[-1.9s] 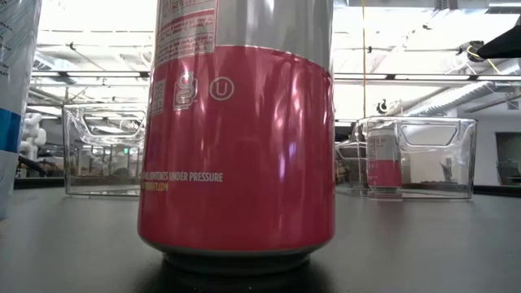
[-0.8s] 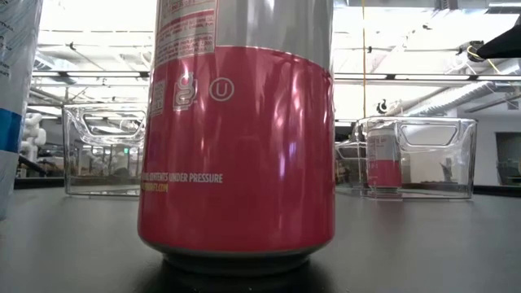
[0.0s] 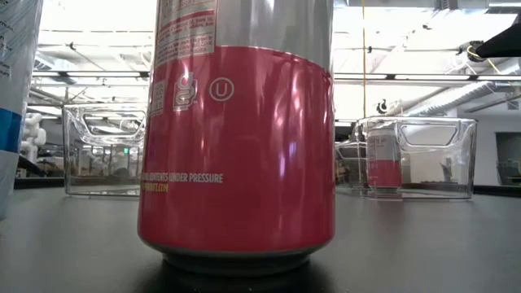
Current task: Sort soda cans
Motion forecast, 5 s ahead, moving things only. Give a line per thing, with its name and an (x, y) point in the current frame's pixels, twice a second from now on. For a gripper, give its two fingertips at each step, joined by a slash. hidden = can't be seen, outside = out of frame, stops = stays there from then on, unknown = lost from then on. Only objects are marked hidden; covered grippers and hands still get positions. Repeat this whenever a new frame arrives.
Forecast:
orange and silver soda can: hidden (33, 50) (67, 39) (111, 51) (135, 81) (148, 114) (157, 129) hidden hidden hidden hidden
left gripper: outside (8, 23)/(55, 17) (39, 15)/(99, 12) (90, 32)/(140, 33) (122, 62)/(160, 63) (140, 92)/(172, 91) (153, 110)/(184, 109) (157, 120)/(190, 119) (159, 126)/(193, 124) stops
right gripper: (477, 54)/(476, 50) (473, 51)/(472, 48) (471, 50)/(470, 47) (471, 50)/(470, 46) (471, 50)/(470, 46) (471, 50)/(470, 46) (470, 49)/(470, 46) (469, 47)/(468, 44) (462, 48)/(461, 44) (456, 49)/(455, 46) (456, 49)/(455, 46)

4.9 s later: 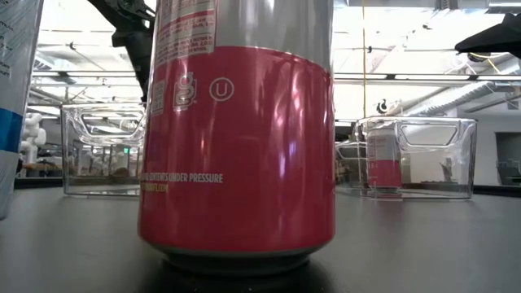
left gripper: (157, 129)/(194, 126) (157, 129)/(194, 126) (157, 129)/(195, 126) (155, 127)/(202, 120) (144, 102)/(177, 86) (131, 73)/(144, 46) (110, 70)/(122, 34) (84, 67)/(96, 16) outside outside outside
right gripper: (456, 49)/(455, 46) (455, 49)/(454, 46) (455, 49)/(454, 46) (454, 49)/(454, 46) (454, 48)/(453, 45) (453, 47)/(452, 44) (453, 47)/(452, 44) (453, 47)/(452, 44) (442, 34)/(443, 31) (425, 13)/(429, 9) outside

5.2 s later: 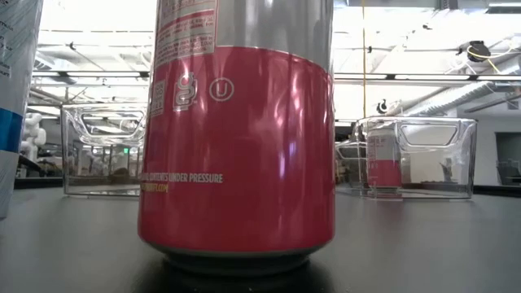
silver can with blue band: hidden hidden hidden hidden hidden hidden hidden (471, 20) (332, 8) hidden hidden
right gripper: outside outside outside outside outside outside outside outside outside (294, 50)/(260, 35) (280, 76)/(243, 68)

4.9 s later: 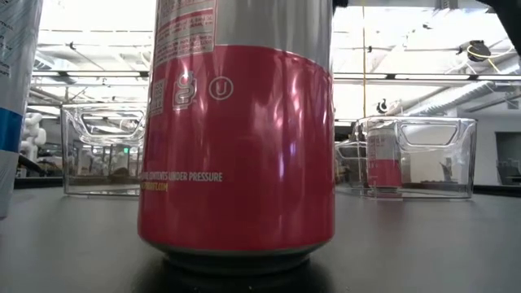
right gripper: (281, 69)/(244, 61) (277, 102)/(240, 98) (277, 108)/(240, 103) (277, 110)/(240, 106) (278, 102)/(239, 95) (279, 84)/(235, 70) (283, 61)/(234, 41) (313, 34)/(277, 4) outside outside outside

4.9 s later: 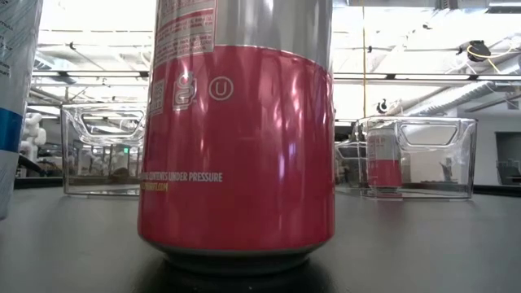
silver can with blue band: (2, 85) (2, 85) (2, 85) (2, 85) (2, 85) (2, 85) (2, 85) (2, 85) (2, 85) (2, 85) (11, 61)

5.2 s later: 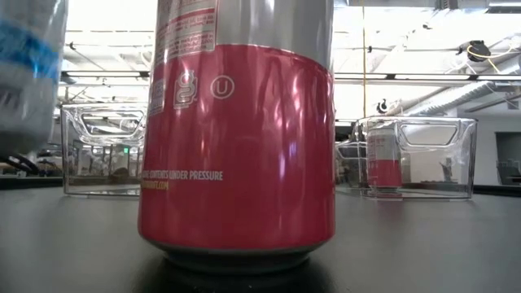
silver can with blue band: (18, 45) (156, 9) hidden hidden hidden hidden hidden hidden hidden hidden hidden
right gripper: outside outside outside (506, 72)/(506, 68) (481, 77)/(480, 74) (475, 77)/(475, 73) stops

